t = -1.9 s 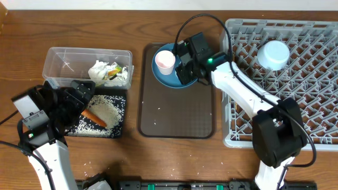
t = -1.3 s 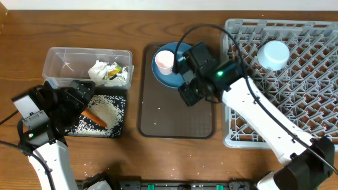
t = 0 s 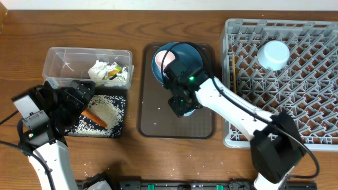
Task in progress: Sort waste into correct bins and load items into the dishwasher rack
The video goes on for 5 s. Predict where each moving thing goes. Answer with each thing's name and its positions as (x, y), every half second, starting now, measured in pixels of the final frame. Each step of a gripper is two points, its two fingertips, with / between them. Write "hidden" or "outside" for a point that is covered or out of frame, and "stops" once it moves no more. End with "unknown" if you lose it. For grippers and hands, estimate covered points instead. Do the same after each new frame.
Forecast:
robot's left gripper: (82, 101)/(94, 83) (82, 101)/(94, 83) (82, 101)/(94, 83) (95, 104)/(105, 86) (141, 114)/(157, 107) (158, 122)/(176, 121) (164, 121)/(182, 120) (143, 116)/(163, 115) (136, 113)/(156, 112) (144, 102)/(163, 101) (163, 98)/(181, 96)
robot's right gripper: (175, 111)/(185, 105) (192, 108)/(216, 93) (208, 105)/(236, 93) stops

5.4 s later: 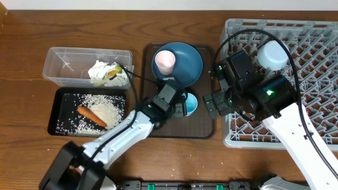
light blue cup: (186, 104) (180, 97) (174, 93) (175, 99) (173, 102) (166, 95) (165, 88) (174, 82) (183, 80) (190, 82) (191, 83)
robot's left gripper: (167, 105)/(184, 104) (176, 103)/(177, 103) (161, 89)/(161, 89) (166, 95)/(166, 95) (170, 98)/(170, 98) (156, 88)/(156, 88) (156, 87)/(156, 87) (163, 86)/(163, 86) (177, 82)/(177, 81) (182, 82)/(182, 81) (182, 82)/(183, 82)
robot's right gripper: (208, 105)/(236, 93) (208, 105)/(236, 93) (208, 105)/(236, 93) (208, 105)/(236, 93) (198, 103)/(224, 91) (175, 109)/(189, 87) (189, 95)/(206, 78) (207, 99)/(216, 84) (204, 97)/(209, 77) (190, 101)/(191, 80) (189, 95)/(190, 79)

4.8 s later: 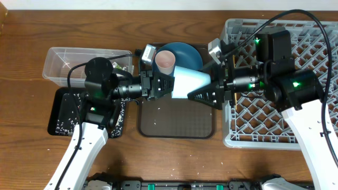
light blue cup: (191, 83) (191, 83) (191, 80) (191, 81) (190, 79) (202, 77) (226, 84) (249, 97) (254, 107) (250, 112) (249, 116)
robot's left gripper: (182, 82)/(183, 82) (182, 81)/(182, 81) (182, 79)/(182, 79) (182, 80)/(182, 80) (182, 80)/(183, 80) (171, 73)/(172, 73) (160, 77)/(162, 76) (136, 80)/(152, 73) (133, 79)/(150, 72) stops
robot's right gripper: (189, 96)/(190, 79) (189, 98)/(192, 83) (190, 96)/(193, 83) (189, 97)/(192, 82) (190, 93)/(192, 81) (199, 87)/(202, 77) (230, 93)/(243, 91) (247, 107)/(264, 107) (250, 115)/(268, 116) (245, 118)/(262, 119) (244, 116)/(260, 117)

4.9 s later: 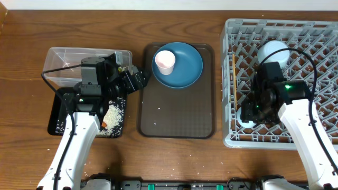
robot's right gripper: (244, 117)/(260, 118) (245, 115)/(261, 117) (247, 111)/(263, 113) (247, 111)/(263, 112) (246, 109)/(262, 110) (246, 110)/(262, 111) (245, 110)/(262, 111) (241, 111)/(257, 112) (238, 111)/(259, 112) (238, 93)/(266, 94) (238, 92)/(267, 93)

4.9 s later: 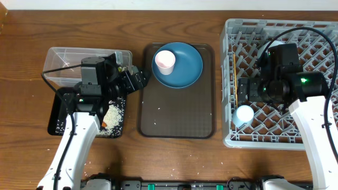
pink cup: (165, 62) (165, 62) (165, 62) (165, 62) (165, 62) (165, 62) (165, 62) (165, 62) (166, 62) (169, 60) (172, 58)
robot's left gripper: (133, 79)/(150, 72) (133, 79)/(150, 72) (133, 79)/(150, 72) (132, 72)/(146, 67) (140, 56)/(157, 50) (151, 60)/(165, 56) (152, 61)/(163, 58) (154, 63)/(160, 62) (155, 64)/(159, 63) (156, 64)/(157, 64) (161, 57)/(162, 57)

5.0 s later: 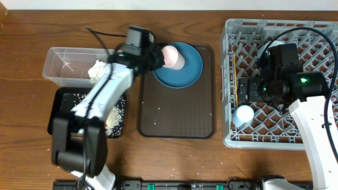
pink cup: (172, 58) (172, 54) (175, 60) (177, 67) (195, 80) (195, 80) (195, 80) (195, 80) (195, 79) (200, 76) (202, 73)
robot's left gripper: (161, 57)/(162, 57) (163, 56)/(163, 56) (166, 63)/(166, 63) (169, 70)/(169, 69) (187, 80)/(187, 80) (187, 80)/(187, 80) (188, 79)/(188, 79) (188, 79)/(188, 79) (187, 79)/(188, 78) (187, 80)/(188, 78) (191, 83)/(192, 81)
robot's right gripper: (238, 92)/(266, 94) (238, 92)/(267, 94) (223, 92)/(246, 88) (229, 117)/(243, 95) (224, 108)/(235, 87) (212, 96)/(220, 79) (198, 93)/(203, 79) (195, 93)/(200, 82) (196, 93)/(200, 83) (204, 87)/(208, 79) (203, 83)/(208, 76)

